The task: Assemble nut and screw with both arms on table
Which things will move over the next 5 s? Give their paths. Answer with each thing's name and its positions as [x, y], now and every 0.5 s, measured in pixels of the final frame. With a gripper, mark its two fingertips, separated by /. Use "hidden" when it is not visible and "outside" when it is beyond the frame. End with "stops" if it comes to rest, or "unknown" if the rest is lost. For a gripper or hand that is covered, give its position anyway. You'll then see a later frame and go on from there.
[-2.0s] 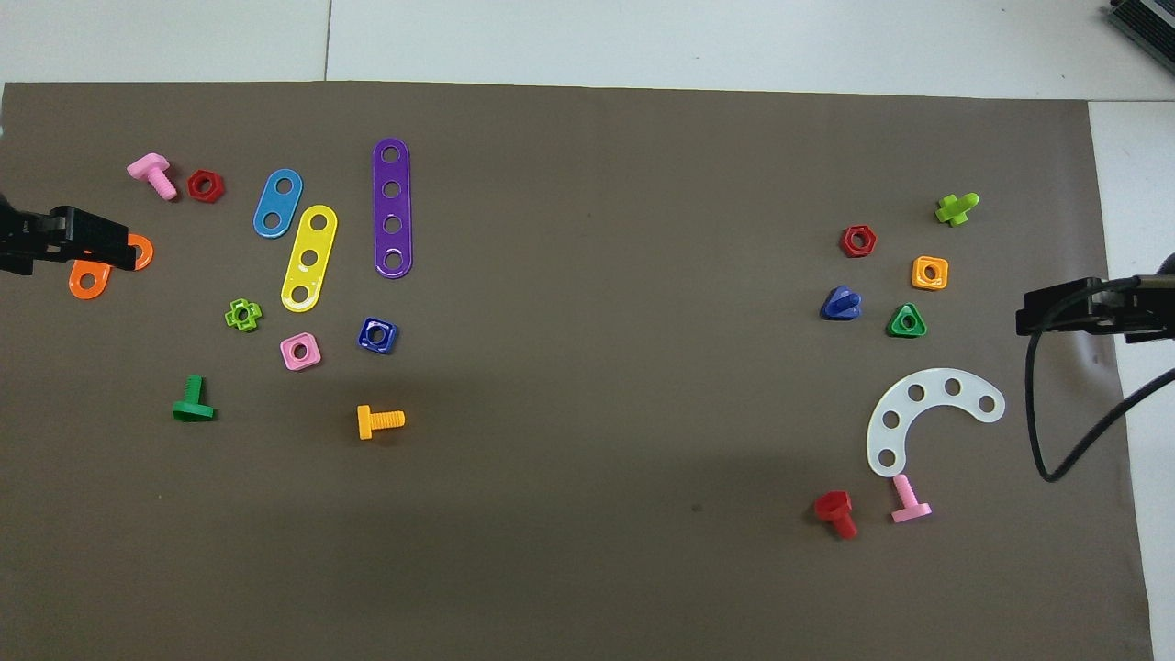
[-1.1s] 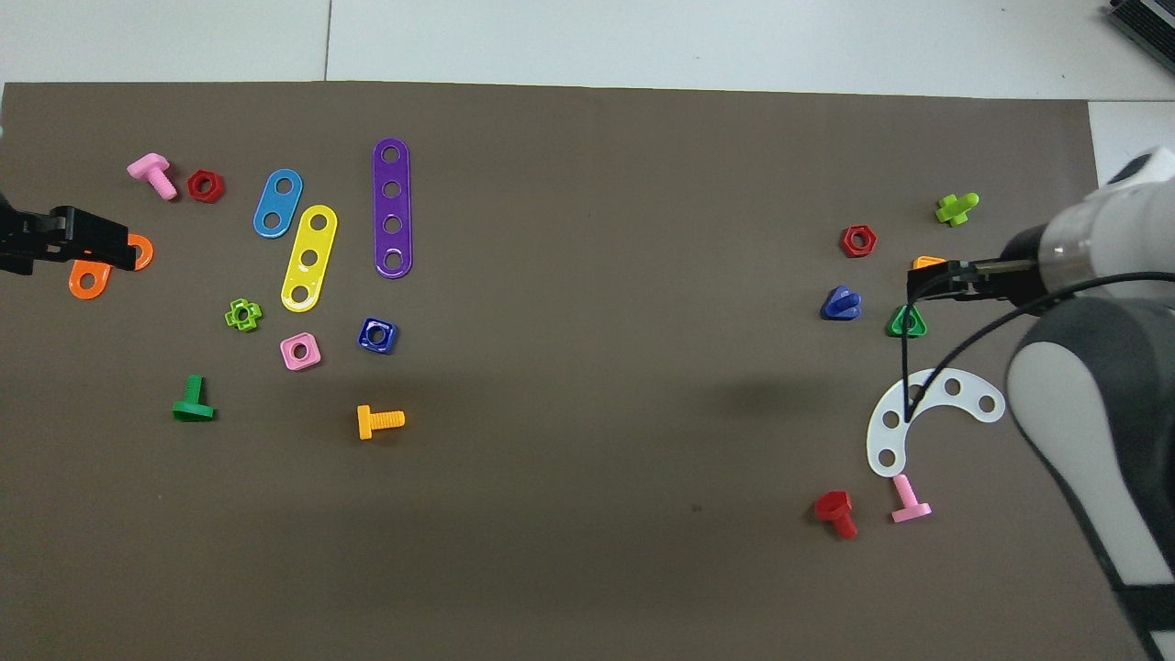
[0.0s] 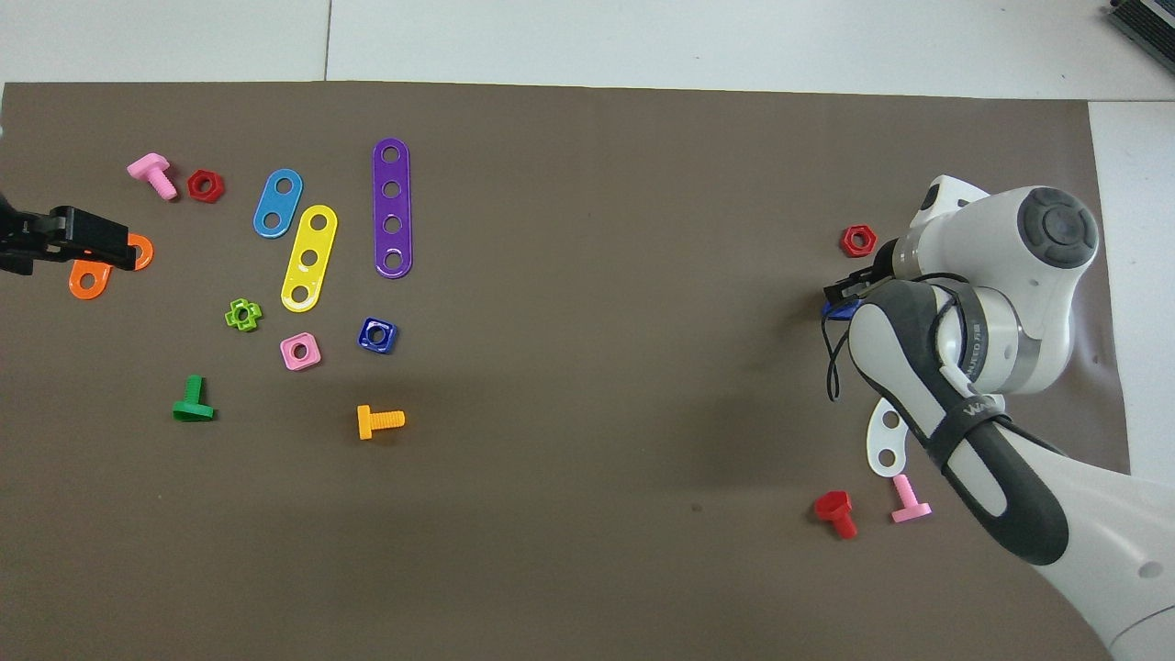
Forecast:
blue screw with triangular head: [841, 305] [841, 305] [843, 293] [807, 274] [676, 288] hidden hidden hidden [497, 310] stops
robot's left gripper: [122, 256]/[25, 262] [122, 256]/[25, 262] [122, 256]/[25, 262] [122, 256]/[25, 262] [122, 256]/[25, 262] [125, 257]/[27, 262] [144, 256]/[46, 259] [158, 276]/[63, 273] [242, 298]/[169, 291] [347, 285]/[287, 277] [398, 307]/[347, 294]
robot's right gripper: [867, 279]/[833, 294] [856, 288]/[832, 299] [851, 281]/[839, 285] [796, 248]/[782, 250] [587, 300]/[573, 300] [517, 291]/[503, 291] [503, 298]/[489, 298] [526, 294]/[473, 294] [700, 243]/[622, 232] [881, 290]/[800, 282] [1001, 351]/[922, 344]

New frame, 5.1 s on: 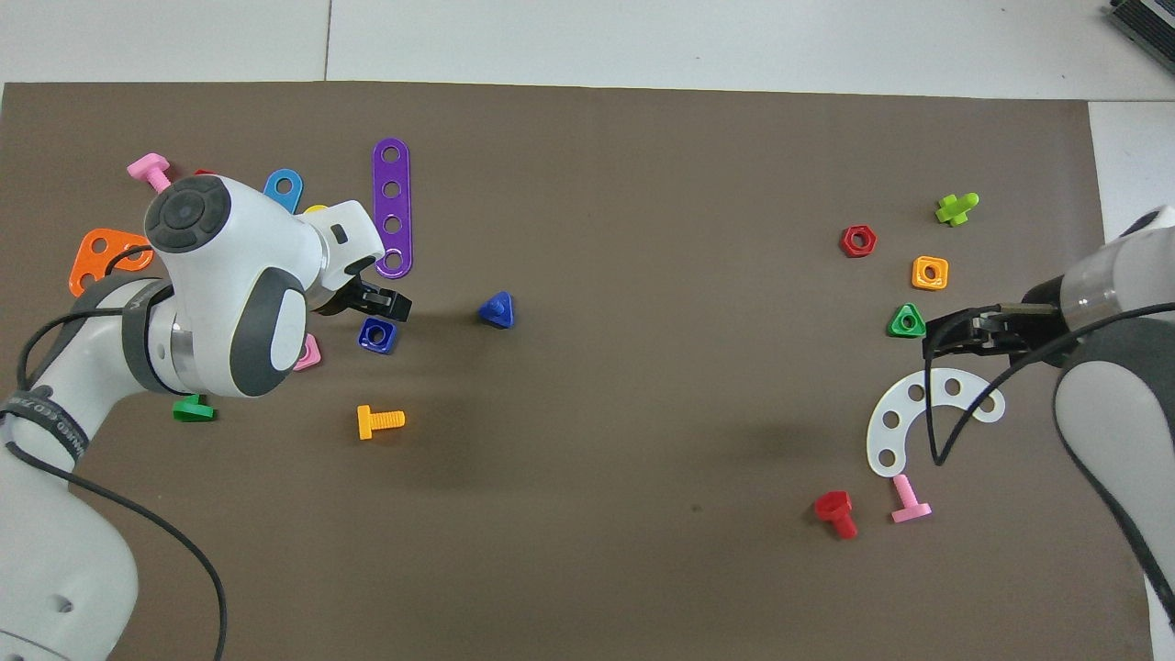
blue square nut: [376, 336] [376, 336] [376, 336] [376, 336] [403, 323] [461, 313] [489, 308] [491, 315] stops
robot's left gripper: [398, 310]/[348, 296] [397, 327]/[352, 313] [395, 331]/[355, 319] [391, 330]/[364, 321] [408, 317]/[379, 310] [484, 303]/[452, 301] [507, 298]/[475, 297] [509, 302]/[478, 301] [508, 308]/[477, 308] [522, 298]/[459, 299] [408, 229]/[339, 239]
robot's right gripper: [1017, 356]/[939, 349] [1095, 348]/[1014, 344] [1160, 308]/[1065, 308] [1160, 301]/[1062, 303] [1158, 296]/[1060, 296] [1155, 297]/[1058, 297] [1151, 298]/[1055, 298] [1137, 318]/[1043, 318] [1159, 326]/[1062, 326] stops

